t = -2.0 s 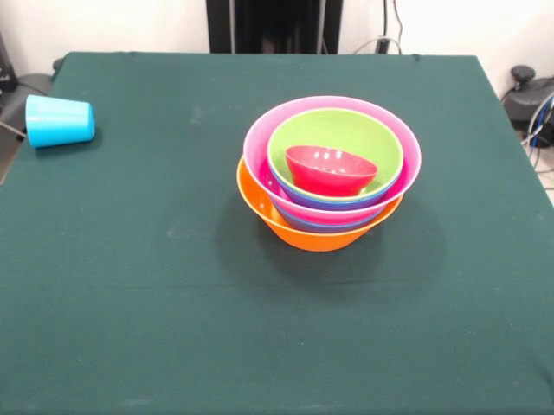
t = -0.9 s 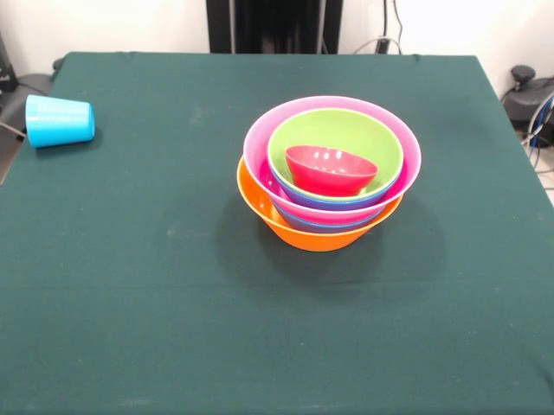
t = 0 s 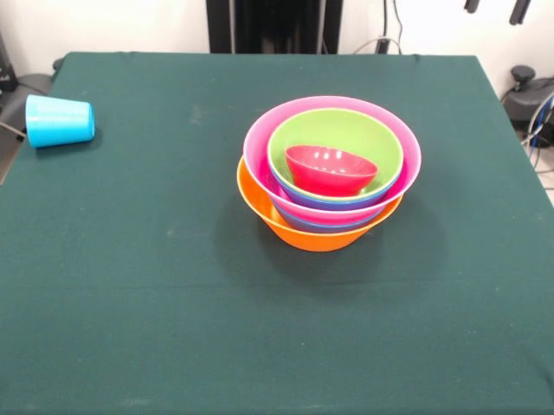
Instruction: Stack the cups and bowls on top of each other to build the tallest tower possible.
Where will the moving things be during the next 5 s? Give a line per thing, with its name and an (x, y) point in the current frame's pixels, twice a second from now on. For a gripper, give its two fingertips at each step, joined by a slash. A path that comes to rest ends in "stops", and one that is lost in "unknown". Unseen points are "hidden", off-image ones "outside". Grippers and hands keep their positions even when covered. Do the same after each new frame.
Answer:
gripper: (516, 20)/(482, 11) (509, 45)/(474, 37) (496, 56)/(461, 49) (495, 63)/(460, 57) (504, 64)/(469, 59) (514, 61)/(478, 57) (515, 51)/(478, 47) (424, 13)/(387, 10) outside outside outside

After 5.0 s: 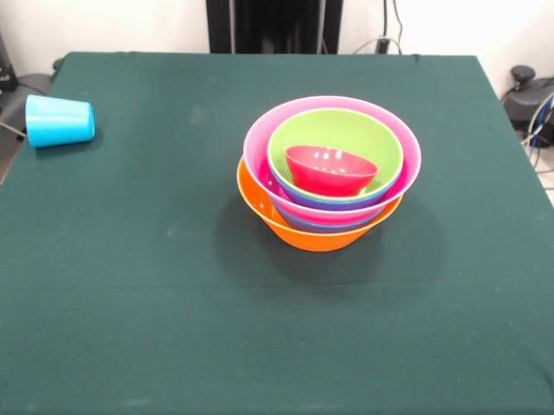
gripper: outside (168, 16)/(134, 23) (146, 44)/(113, 52) (100, 72)/(66, 81) (74, 76)/(39, 87) (64, 79)/(29, 90) (64, 85)/(31, 98) (74, 92)/(44, 108) (84, 103)/(55, 120) (53, 97)/(23, 112) outside

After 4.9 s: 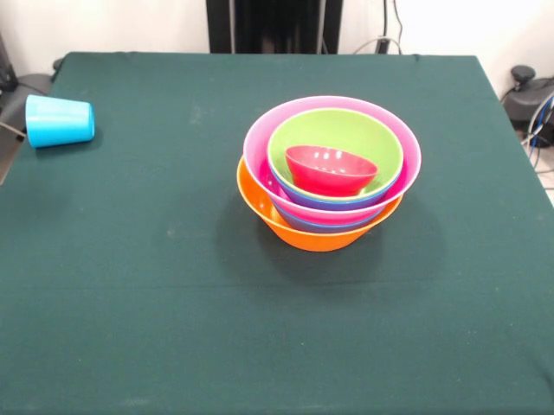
gripper: outside outside outside (29, 61)/(4, 75) (68, 47)/(45, 63) (88, 41)/(66, 58) (89, 42)/(67, 59) (82, 53)/(60, 70) (70, 58)/(46, 74) (61, 67)/(37, 83) (57, 83)/(33, 99)

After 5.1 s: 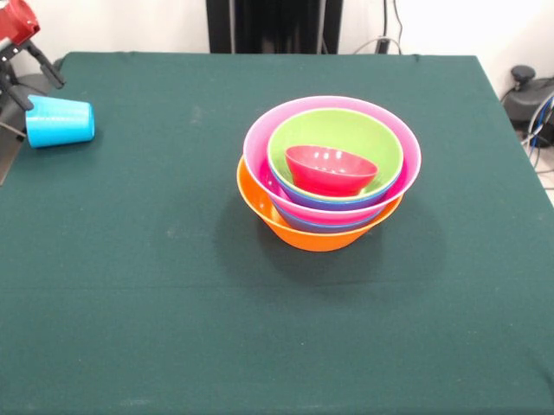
gripper: (58, 86)/(34, 102) (61, 92)/(37, 109) (57, 91)/(33, 108) (28, 53)/(4, 67) (23, 29)/outside (26, 31)/(2, 43) (33, 35)/(9, 48) (58, 18)/(35, 31) (77, 24)/(54, 35) (85, 26)/(61, 38) (84, 19)/(61, 32)

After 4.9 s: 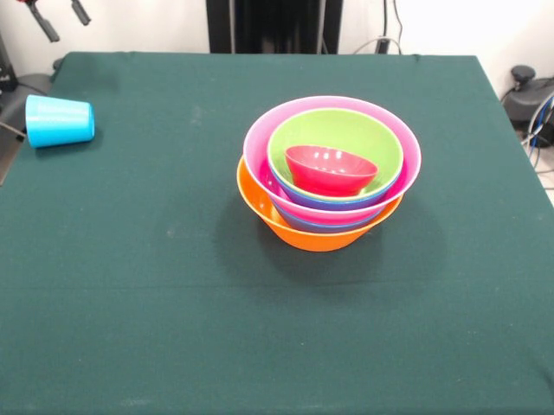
gripper: (84, 21)/(61, 34) (89, 20)/(66, 35) (80, 29)/(56, 45) (53, 47)/(27, 62) (39, 65)/(13, 80) (47, 79)/(22, 96) (65, 94)/(41, 112) (71, 105)/(46, 123) (69, 111)/(45, 129) (47, 100)/(23, 116) (28, 84)/(4, 99)

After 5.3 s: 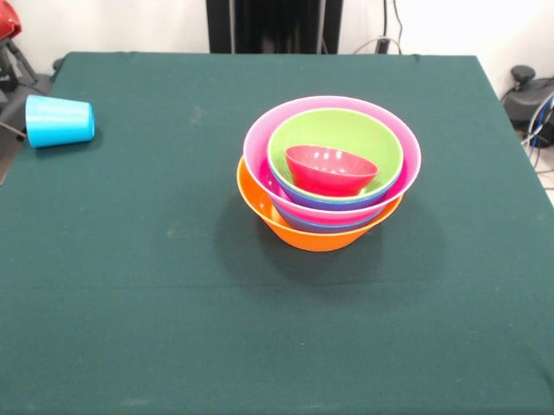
gripper: (31, 81)/(7, 96) (49, 69)/(26, 84) (61, 59)/(37, 72) (64, 67)/(38, 79) (64, 75)/(37, 86) (44, 84)/(15, 92) (45, 84)/(16, 93) (51, 82)/(22, 91) (71, 74)/(44, 85) (80, 70)/(54, 82) (82, 69)/(56, 81)

